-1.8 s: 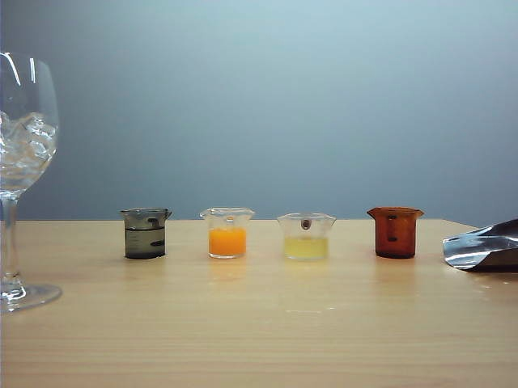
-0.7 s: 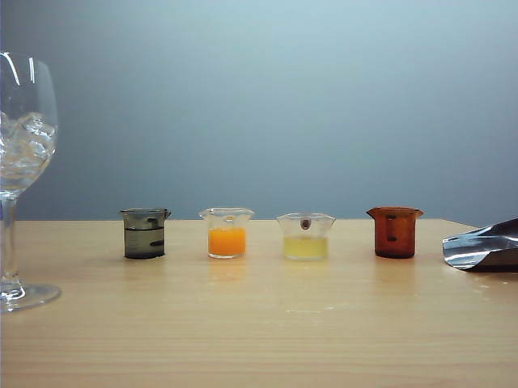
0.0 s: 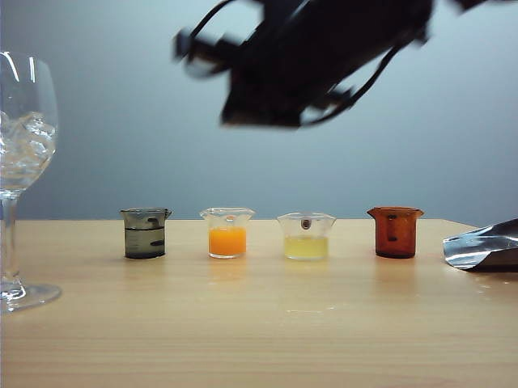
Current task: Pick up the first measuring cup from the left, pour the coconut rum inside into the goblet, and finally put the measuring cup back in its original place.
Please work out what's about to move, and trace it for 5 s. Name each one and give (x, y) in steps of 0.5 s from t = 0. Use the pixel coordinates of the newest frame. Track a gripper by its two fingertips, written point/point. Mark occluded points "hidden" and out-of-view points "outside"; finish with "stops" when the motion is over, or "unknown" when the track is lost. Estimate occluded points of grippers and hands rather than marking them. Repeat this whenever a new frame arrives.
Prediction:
smoky gray measuring cup: (146, 233) (146, 233) (146, 233) (144, 232) (143, 232) (143, 232) (143, 231) (143, 209) (143, 178) (153, 125) (152, 76)
robot's right gripper: (223, 117)/(225, 117) (143, 191)/(145, 191) (97, 241)/(167, 244) (102, 227)/(166, 233) (106, 230)/(167, 235) (110, 242)/(171, 249) (123, 241)/(158, 246) (123, 237)/(158, 239) (118, 193)/(152, 196) (142, 140)/(175, 145) (122, 86)/(156, 96)

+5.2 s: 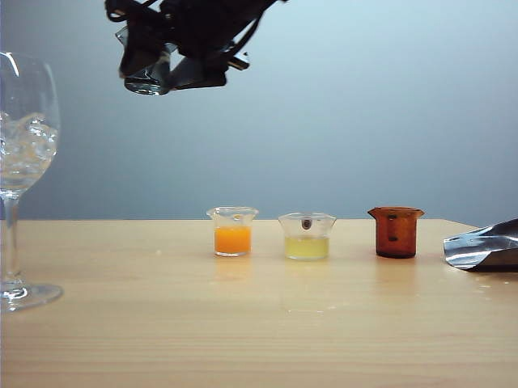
smoky gray measuring cup: (147, 61) (120, 62) (106, 59) (90, 46) (90, 30) (84, 28) (86, 34) (80, 34) (70, 24) (65, 19) (62, 18)
robot's right gripper: (127, 75)/(161, 87) (97, 80)/(134, 89) (84, 79)/(121, 85) (72, 69)/(109, 70) (74, 49)/(108, 44) (75, 55)/(104, 44) (86, 65)/(110, 48) (79, 65)/(99, 44) (75, 55)/(93, 30) (73, 47)/(88, 19) (72, 45)/(83, 14)

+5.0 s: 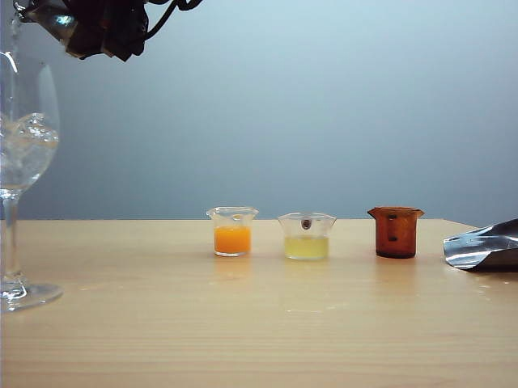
smoky gray measuring cup: (62, 18) (60, 18) (59, 18) (56, 19) (53, 19) (52, 21) (52, 22) (52, 19) (63, 4) (134, 22) (160, 83)
robot's right gripper: (72, 45)/(82, 14) (73, 46)/(80, 12) (70, 43)/(72, 7) (65, 46)/(67, 8) (68, 46)/(64, 5) (70, 47)/(62, 5) (71, 47)/(61, 5) (68, 47)/(63, 6) (55, 28)/(74, 0) (126, 32)/(159, 36) (145, 109)/(178, 113)

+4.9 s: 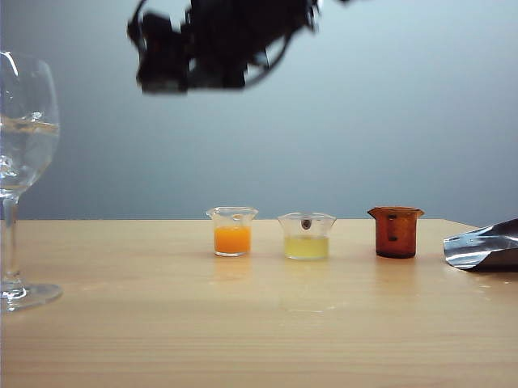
smoky gray measuring cup: (164, 61) (146, 153) (136, 199) (153, 218) (152, 232) stops
robot's right gripper: (142, 76)/(175, 82) (116, 183)/(153, 188) (110, 211)/(145, 213) (134, 233)/(167, 233) (133, 248)/(167, 247) (114, 245)/(176, 245) (109, 249)/(172, 248) (130, 234)/(195, 234) (226, 139)/(230, 139) (381, 30)/(382, 31) outside

